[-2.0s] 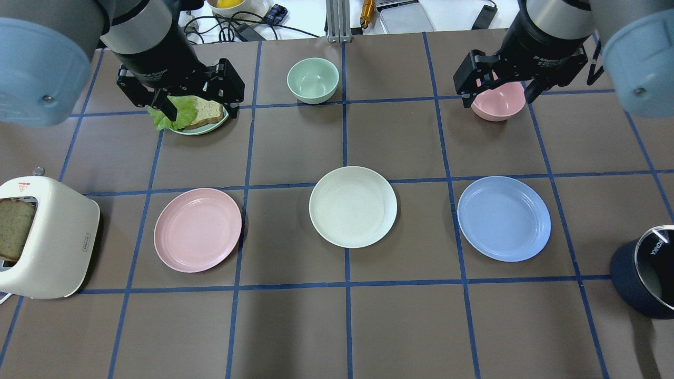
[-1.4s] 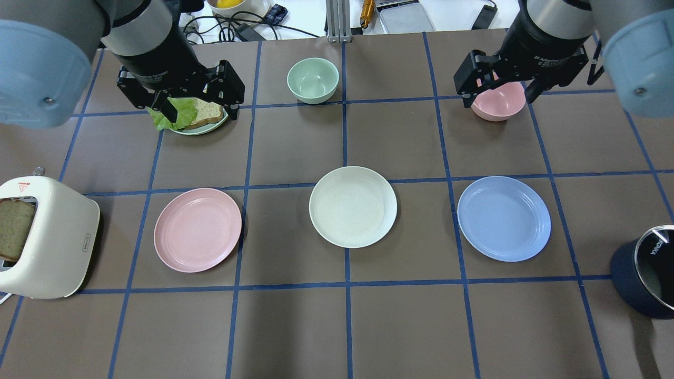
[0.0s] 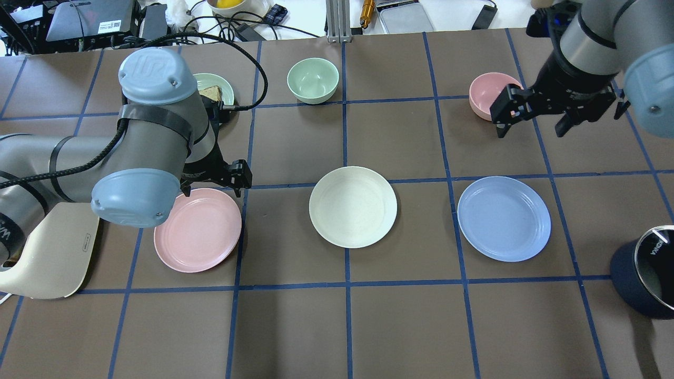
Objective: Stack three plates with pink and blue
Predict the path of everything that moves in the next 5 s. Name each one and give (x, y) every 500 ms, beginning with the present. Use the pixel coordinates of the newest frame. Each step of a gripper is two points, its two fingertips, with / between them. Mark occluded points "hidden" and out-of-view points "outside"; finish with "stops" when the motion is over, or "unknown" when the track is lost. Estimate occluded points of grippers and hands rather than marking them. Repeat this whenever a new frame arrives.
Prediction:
pink plate: (198, 230) (198, 230) (198, 230) (198, 230) (198, 230) (198, 230) (198, 230) (198, 230) (198, 230) (197, 229) (188, 218)
robot's left gripper: (191, 190)/(237, 191) (196, 205)/(241, 204) (205, 219)/(245, 218) (215, 224)/(245, 223) (222, 224)/(245, 224) (227, 222)/(248, 222) (232, 221)/(249, 221) (235, 222)/(249, 222) (238, 224)/(247, 224) (241, 224)/(243, 224) (228, 220)/(230, 221)
robot's right gripper: (498, 131)/(552, 130) (540, 177)/(588, 182) (543, 198)/(586, 200) (535, 202)/(574, 202) (529, 204)/(566, 206) (528, 208)/(563, 210) (531, 213)/(559, 215) (542, 220)/(549, 221) (550, 214)/(550, 214) (557, 203)/(557, 203) (544, 211)/(552, 212)

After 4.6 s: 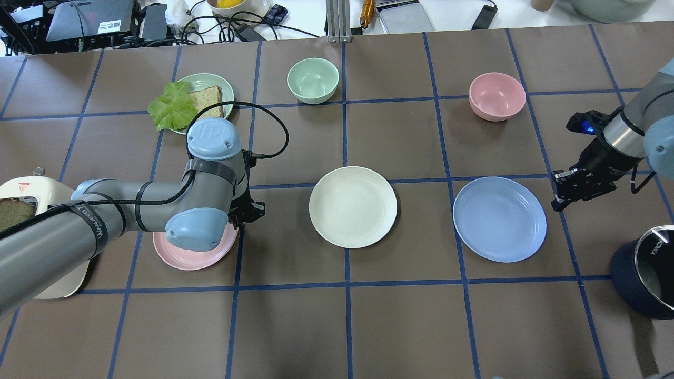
pink plate: (196, 228) (186, 214) (194, 190) (226, 181) (266, 172) (312, 168) (337, 179) (350, 189) (349, 193) stops
blue plate: (499, 219) (499, 219) (499, 219) (500, 215) (503, 209) (515, 197) (522, 190) stops
robot's left gripper: (238, 224)/(240, 224) (228, 216)/(230, 216) (240, 193)/(242, 193) (269, 180)/(271, 180) (310, 171)/(312, 171) (354, 170)/(356, 171) (379, 185)/(381, 186) (390, 194)/(392, 194) (388, 199)/(390, 200) stops
robot's right gripper: (555, 207)/(555, 207) (542, 213)/(550, 214) (538, 218)/(546, 219) (540, 217)/(543, 217) (544, 213)/(546, 213) (558, 198)/(560, 198) (566, 189)/(568, 190) stops

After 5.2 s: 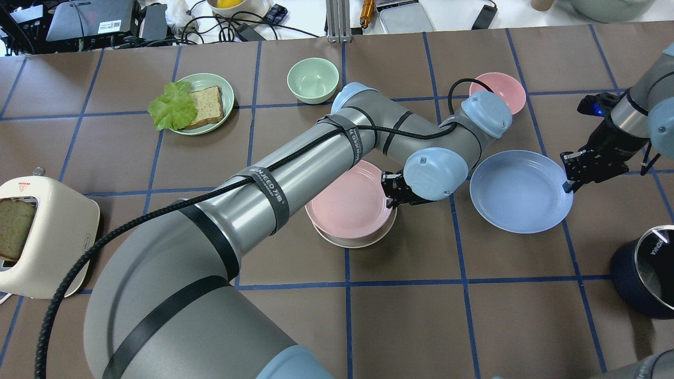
blue plate: (521, 192) (521, 192) (521, 192) (515, 191) (485, 189) (429, 189) (386, 192) (367, 197) (355, 196) (353, 203) (353, 203)
robot's left gripper: (388, 203)/(390, 204) (385, 202)/(394, 205) (379, 196)/(414, 205) (373, 173)/(413, 181) (334, 126)/(379, 133) (275, 87)/(323, 97) (228, 75)/(277, 85) (205, 67)/(254, 74) (192, 60)/(243, 66) (196, 60)/(247, 65) (194, 70)/(245, 76)
robot's right gripper: (566, 190)/(568, 190) (566, 190)/(568, 190) (566, 190)/(568, 191) (560, 190)/(562, 190) (531, 191)/(533, 191) (475, 192)/(478, 193) (428, 197)/(431, 197) (407, 203)/(409, 203) (398, 199)/(400, 199) (393, 167)/(421, 175) (427, 123)/(473, 126)

